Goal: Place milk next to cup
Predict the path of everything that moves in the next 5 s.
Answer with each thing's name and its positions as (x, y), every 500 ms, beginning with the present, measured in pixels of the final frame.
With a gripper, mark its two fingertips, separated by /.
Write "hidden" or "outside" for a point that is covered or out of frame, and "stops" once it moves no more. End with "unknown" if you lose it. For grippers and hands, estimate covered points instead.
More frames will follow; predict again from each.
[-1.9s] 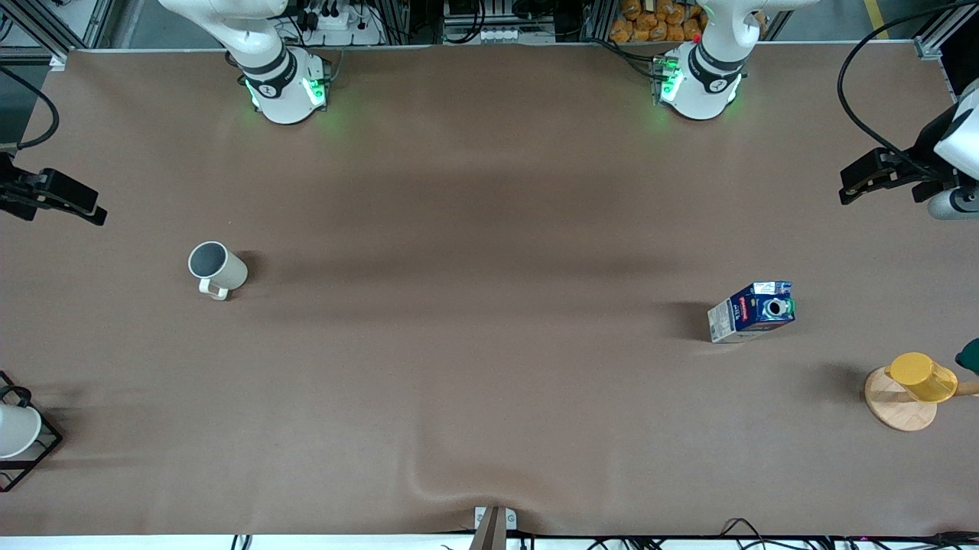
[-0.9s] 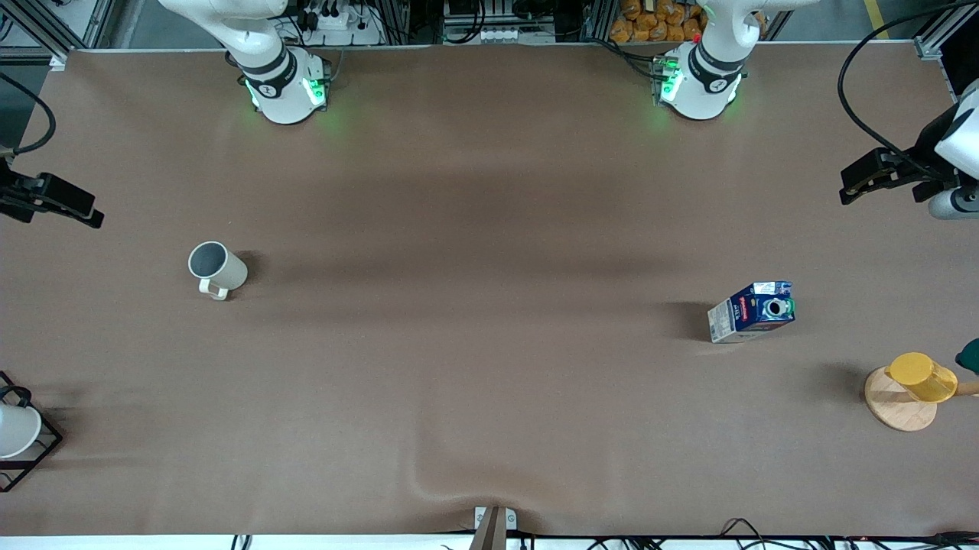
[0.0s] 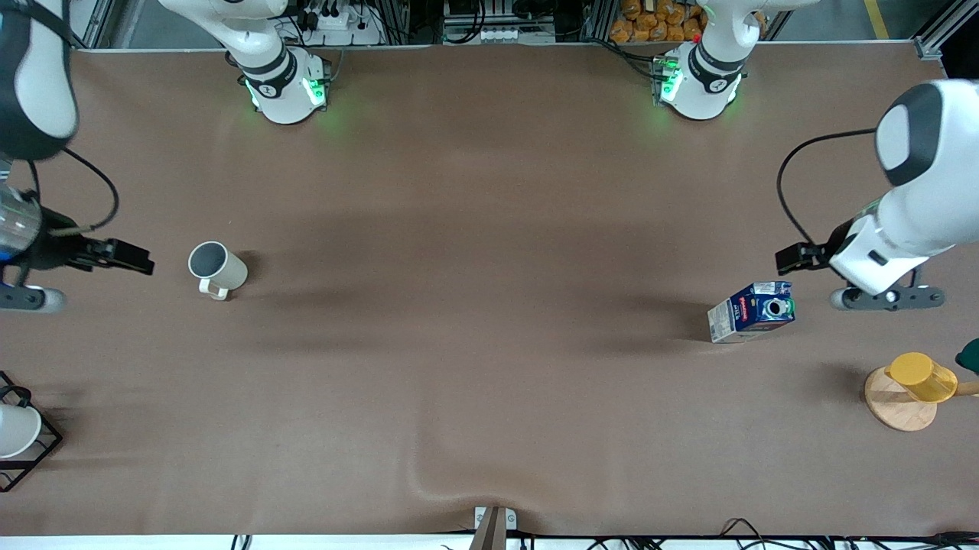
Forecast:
grey mug: (217, 269) (217, 269) (217, 269) (217, 269) (220, 270) (233, 276) (269, 279) (347, 276) (425, 273) (462, 272) (462, 272)
blue and white milk carton: (751, 312) (751, 312) (751, 312) (751, 312) (751, 312) (751, 312) (747, 311) (736, 311) (724, 310) (686, 293) (624, 261)
robot's left gripper: (783, 270)/(837, 269) (760, 279)/(809, 278) (754, 284)/(803, 283) (753, 290)/(800, 289) (750, 292)/(797, 291) (749, 292)/(796, 291) (749, 293)/(787, 292) (750, 294)/(783, 293) (735, 292)/(769, 292) (697, 278)/(732, 276) (637, 257)/(672, 254)
robot's right gripper: (94, 265)/(149, 268) (149, 290)/(195, 292) (197, 265)/(237, 269) (215, 261)/(253, 265) (236, 272)/(247, 273) (230, 275)/(232, 275) (299, 275)/(301, 276) (438, 273)/(440, 273) (474, 273)/(478, 274) (448, 269)/(479, 277) (289, 273)/(339, 283)

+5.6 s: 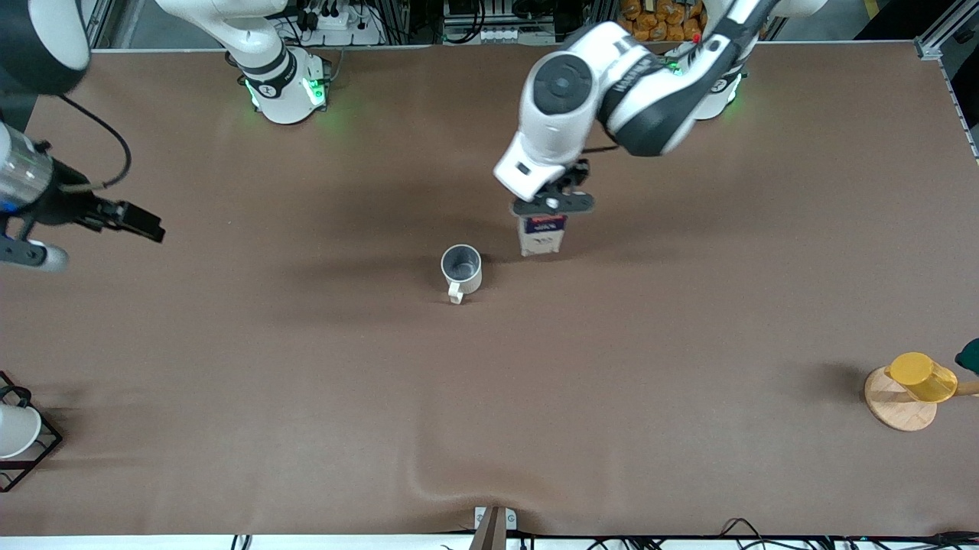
blue and white milk carton: (543, 220) (519, 215) (496, 211) (473, 206) stops
robot's left gripper: (523, 190)/(557, 188) (472, 168)/(505, 168) (454, 167)/(486, 169) (452, 178)/(483, 180) (444, 177)/(485, 180) (467, 188)/(518, 189) (646, 214)/(713, 211) (813, 221)/(884, 214) (862, 212)/(930, 205) (842, 194)/(909, 187) (842, 191)/(908, 186)
robot's right gripper: (104, 226)/(159, 236) (89, 192)/(147, 201) (79, 196)/(138, 201) (66, 190)/(127, 194) stops

